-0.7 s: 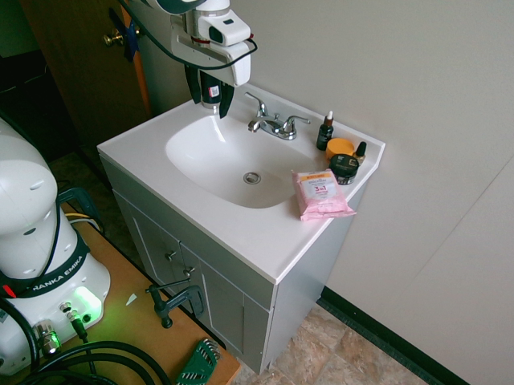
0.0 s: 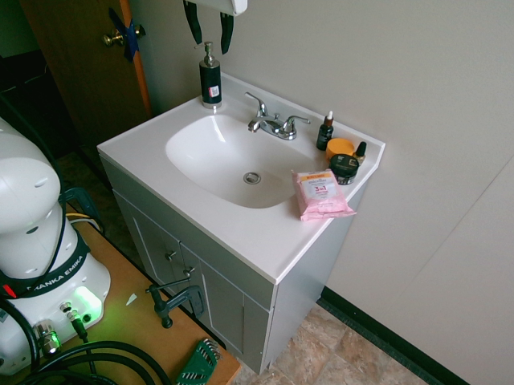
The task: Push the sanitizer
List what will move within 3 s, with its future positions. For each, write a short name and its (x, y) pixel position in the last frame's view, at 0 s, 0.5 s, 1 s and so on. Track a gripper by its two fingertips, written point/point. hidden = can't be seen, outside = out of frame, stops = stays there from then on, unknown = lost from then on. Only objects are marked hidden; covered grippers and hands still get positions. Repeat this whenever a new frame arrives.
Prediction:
robot gripper: (199, 43)/(224, 54) (201, 23)/(223, 30) (206, 28)/(218, 32) (209, 36)/(212, 37) (206, 43)/(209, 44) (204, 48)/(207, 49) (205, 38)/(207, 38)

